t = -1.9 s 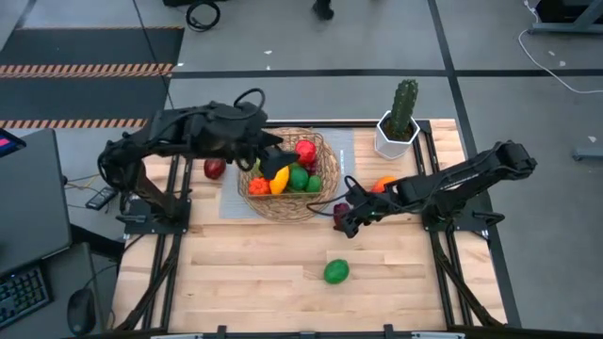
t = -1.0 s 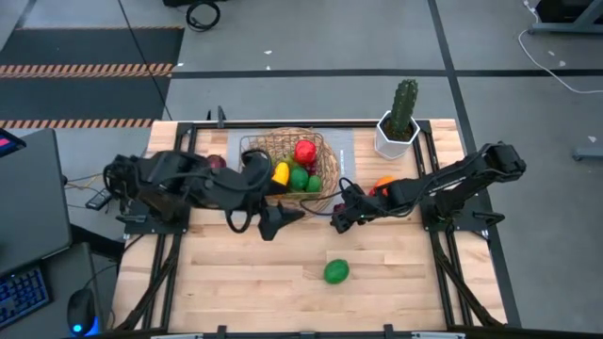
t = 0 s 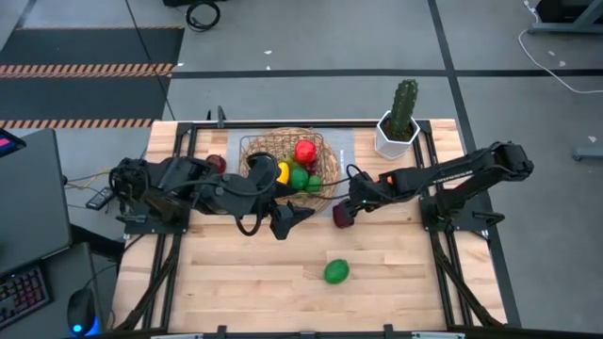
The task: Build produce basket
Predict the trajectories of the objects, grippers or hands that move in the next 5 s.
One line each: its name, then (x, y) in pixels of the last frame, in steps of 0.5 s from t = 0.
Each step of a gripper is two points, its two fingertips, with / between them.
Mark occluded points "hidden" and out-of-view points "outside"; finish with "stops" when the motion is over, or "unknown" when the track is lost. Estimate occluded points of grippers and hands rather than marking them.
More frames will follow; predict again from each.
dark purple vegetable: (343, 216) (343, 216) (343, 215) (339, 209) (326, 183) (315, 170) (305, 175) (296, 180) (290, 183) stops
robot's left gripper: (298, 191)/(314, 211) (298, 191)/(314, 211) (298, 191)/(314, 211) (298, 191)/(314, 211) (298, 191)/(314, 211) (298, 192)/(314, 212) (298, 195)/(314, 216) (297, 198)/(313, 219) (297, 197)/(313, 217) (297, 197)/(312, 220) (296, 201)/(310, 226)
robot's right gripper: (342, 210)/(359, 203) (339, 219)/(356, 211) (338, 226)/(352, 218) (337, 231)/(350, 223) (321, 188)/(330, 185) (302, 173)/(312, 173) (293, 172)/(304, 169) (310, 172)/(320, 169) (358, 180)/(378, 176) (371, 179)/(394, 181) (374, 183)/(396, 192)

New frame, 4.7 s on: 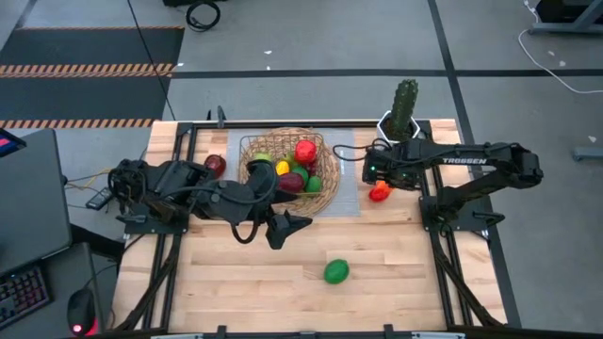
red-orange mango: (383, 188) (381, 188) (383, 189) (380, 192) (358, 176) (327, 159) (315, 164) (313, 170) stops
robot's left gripper: (297, 199)/(312, 221) (294, 202)/(308, 226) (295, 202)/(311, 223) (297, 202)/(313, 223) (296, 202)/(313, 223) (297, 201)/(313, 222) (296, 202)/(313, 223) (296, 202)/(313, 223) (258, 162)/(280, 174) (238, 140)/(262, 150) (223, 139)/(247, 148)
robot's right gripper: (373, 183)/(396, 187) (371, 183)/(389, 195) (374, 186)/(393, 196) (376, 189)/(389, 192) (351, 183)/(363, 186) (321, 149)/(331, 153) (308, 169)/(320, 171) (308, 166)/(321, 168) (311, 165)/(324, 166) (323, 160)/(331, 160) (338, 171)/(346, 166)

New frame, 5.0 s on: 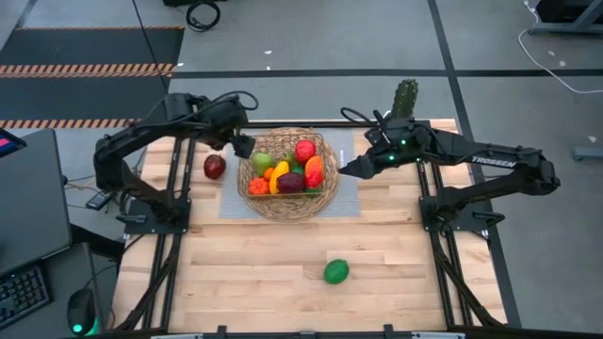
dark red apple: (215, 167) (215, 167) (215, 167) (215, 167) (215, 167) (215, 167) (215, 166) (215, 166) (216, 164) (217, 158) (215, 147)
robot's left gripper: (223, 139)/(247, 148) (207, 148)/(227, 163) (203, 154)/(221, 165) (198, 170)/(216, 180) (202, 160)/(221, 170) (202, 160)/(221, 169) (205, 158)/(224, 165) (205, 162)/(224, 170) (207, 163)/(226, 171) (209, 168)/(227, 175) (209, 144)/(227, 152)
robot's right gripper: (338, 171)/(346, 166) (347, 158)/(359, 156) (345, 150)/(359, 151) (340, 155)/(354, 159) (338, 164)/(352, 166) (338, 165)/(352, 167) (337, 172)/(351, 173) (337, 172)/(351, 173) (338, 173)/(352, 174) (339, 173)/(354, 172) (339, 170)/(354, 168)

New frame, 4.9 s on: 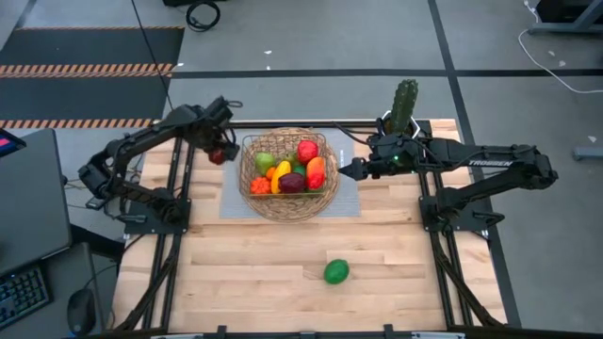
dark red apple: (219, 153) (230, 130) (256, 131) (267, 127) (264, 135) (260, 167) stops
robot's left gripper: (212, 151)/(230, 158) (218, 124)/(237, 131) (246, 132)/(263, 141) (260, 127)/(277, 135) (256, 132)/(273, 144) (256, 135)/(274, 147) (258, 144)/(278, 150) (277, 157)/(295, 164) (293, 176)/(310, 184) (316, 166)/(325, 179) (305, 173)/(305, 194)
robot's right gripper: (339, 170)/(354, 168) (339, 171)/(354, 167) (339, 171)/(354, 166) (339, 173)/(353, 167) (339, 174)/(353, 168) (339, 174)/(353, 168) (341, 180)/(353, 169) (342, 196)/(350, 185) (349, 224)/(351, 205) (354, 236)/(356, 216) (344, 268)/(348, 247)

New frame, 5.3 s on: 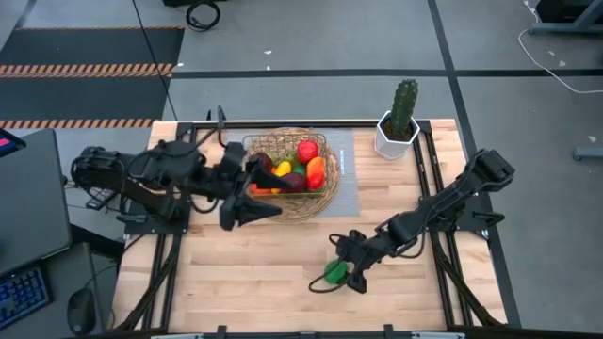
green lime: (336, 271) (332, 275) (324, 257) (317, 240) (309, 222) (293, 185) (278, 148) (282, 148) (291, 161) stops
robot's left gripper: (292, 186)/(285, 211) (287, 194)/(283, 219) (294, 196)/(295, 216) (293, 208)/(294, 226) (295, 197)/(289, 221) (279, 148)/(282, 179) (269, 135)/(286, 153) (263, 133)/(282, 146) (266, 141)/(285, 152) (267, 148)/(285, 161) (275, 147)/(292, 159)
robot's right gripper: (337, 282)/(339, 260) (336, 285)/(339, 264) (336, 282)/(338, 261) (331, 274)/(334, 254) (312, 237)/(318, 218) (292, 161)/(304, 147) (277, 159)/(288, 143) (280, 152)/(294, 137) (283, 152)/(296, 137) (308, 161)/(319, 143) (338, 158)/(348, 142)

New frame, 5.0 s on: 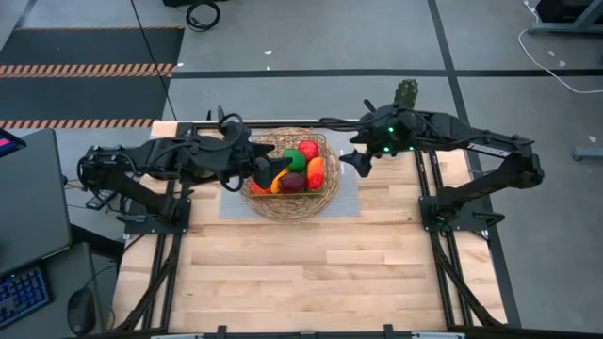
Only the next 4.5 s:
robot's left gripper: (275, 147)/(292, 159) (298, 152)/(312, 165) (305, 153)/(319, 166) (305, 154)/(319, 167) (306, 157)/(319, 170) stops
robot's right gripper: (338, 158)/(348, 142) (361, 162)/(374, 151) (374, 178)/(388, 169) (390, 183)/(404, 175) (382, 197)/(389, 189) (394, 189)/(397, 185) (399, 182)/(401, 179) (403, 181)/(406, 178) (389, 194)/(388, 192) (387, 199)/(387, 196)

